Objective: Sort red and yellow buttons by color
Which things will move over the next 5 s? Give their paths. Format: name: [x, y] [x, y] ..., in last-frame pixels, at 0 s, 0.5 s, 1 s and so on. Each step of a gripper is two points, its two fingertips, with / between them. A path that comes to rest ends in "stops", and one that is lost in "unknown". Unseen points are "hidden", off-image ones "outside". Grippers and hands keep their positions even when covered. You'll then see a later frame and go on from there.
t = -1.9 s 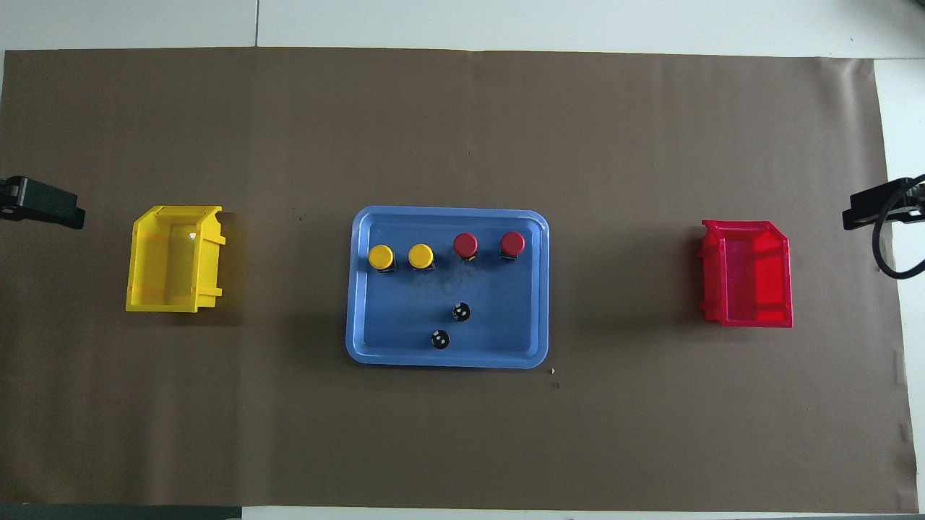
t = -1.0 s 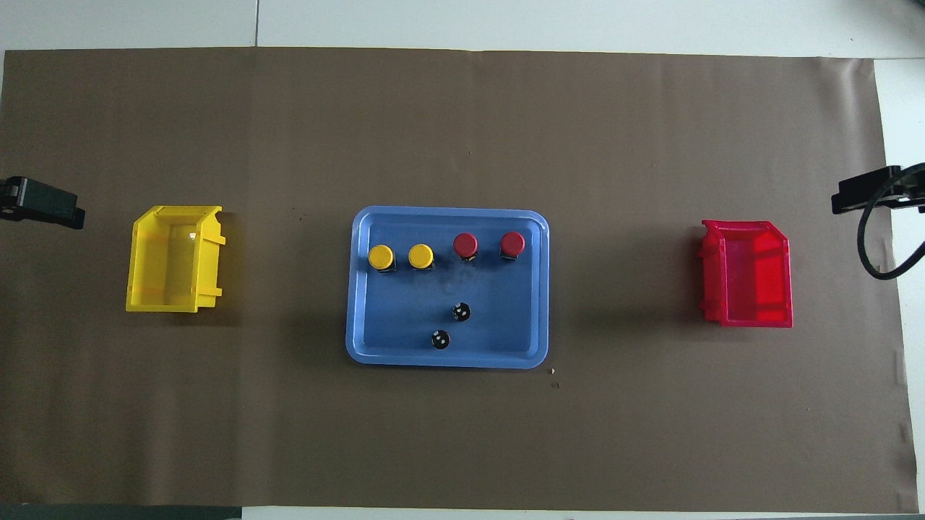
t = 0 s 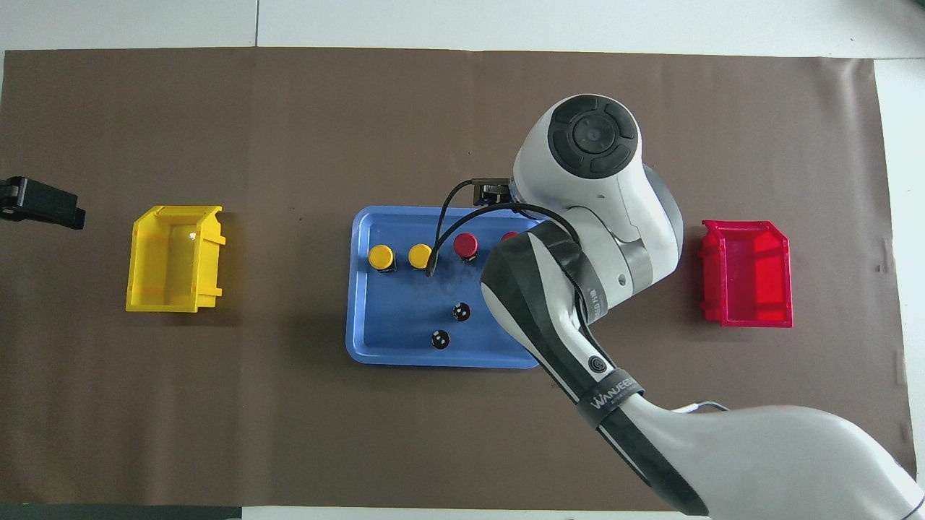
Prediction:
red button: [512, 244] [512, 244] [512, 244] hidden hidden hidden hidden hidden hidden hidden [750, 305]
yellow button: [382, 259] [382, 259] [382, 259] [382, 259] [382, 259] [382, 259] hidden hidden [379, 250] [258, 230] [137, 241]
robot's left gripper: [73, 218]/outside [73, 218]/outside [73, 218]/outside [73, 218]/outside [122, 222]/[43, 221] [363, 260]/[302, 266] [399, 257]/[356, 263] [399, 254]/[358, 259] [386, 245]/[362, 248] [229, 211]/[199, 212] [141, 233]/[114, 233]
robot's right gripper: [552, 205]/[495, 201] [533, 229]/[489, 227] [530, 239]/[494, 237] [532, 230]/[508, 229] [782, 207]/[752, 210] [786, 262]/[760, 266] [777, 280]/[752, 284] [771, 290]/[747, 293] [765, 296]/[742, 299] [790, 289]/[738, 296] [747, 197]/[676, 199]

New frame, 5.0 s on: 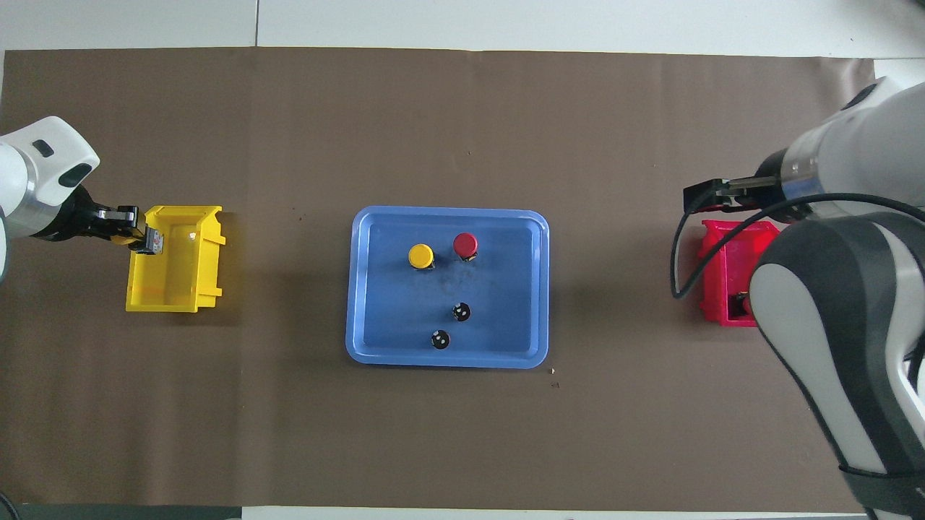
red button: [465, 246] [465, 246] hidden hidden hidden hidden [764, 207] hidden hidden [743, 254] [743, 254]
yellow button: [136, 238] [157, 273] [168, 284] stops
yellow button: [421, 257] [421, 257] [421, 257] [421, 257] [421, 257] [421, 257] [421, 257] hidden hidden [277, 221] [155, 223]
robot's left gripper: [138, 231]/[111, 231] [168, 269]/[142, 268] [178, 280]/[154, 279] [174, 268]/[133, 268] [97, 205]/[16, 202] [272, 193]/[207, 201] [429, 236]/[374, 245] [442, 249]/[397, 257] [429, 250]/[406, 254] [327, 216]/[298, 221] [121, 212]/[90, 213]
robot's right gripper: [763, 202]/[692, 204] [521, 207]/[459, 202] [491, 223]/[445, 221] [491, 236]/[450, 235] [482, 238]/[458, 237] [570, 199]/[544, 200] [792, 189]/[764, 194] [773, 218]/[748, 223] [766, 231]/[742, 236] [756, 241]/[733, 246] [757, 243]/[731, 249]

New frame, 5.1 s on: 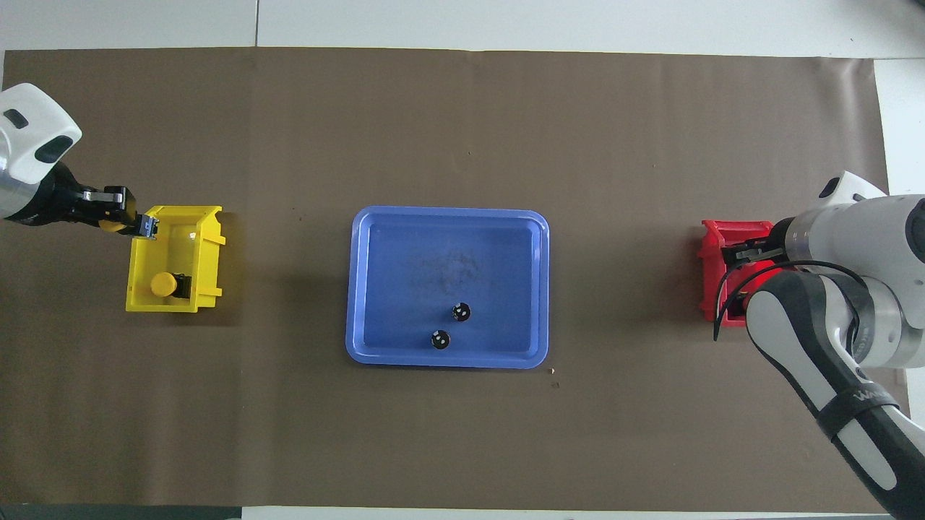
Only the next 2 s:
yellow button: [126, 224] [152, 237] [171, 240] stops
robot's left gripper: [129, 217]/[98, 217] [151, 233]/[125, 232] [177, 239]/[153, 239] [180, 233]/[147, 233] [132, 193]/[63, 191]
robot's right gripper: [763, 241]/[729, 249] [839, 211]/[775, 225] [923, 210]/[845, 222] outside/[854, 219] outside/[854, 219]

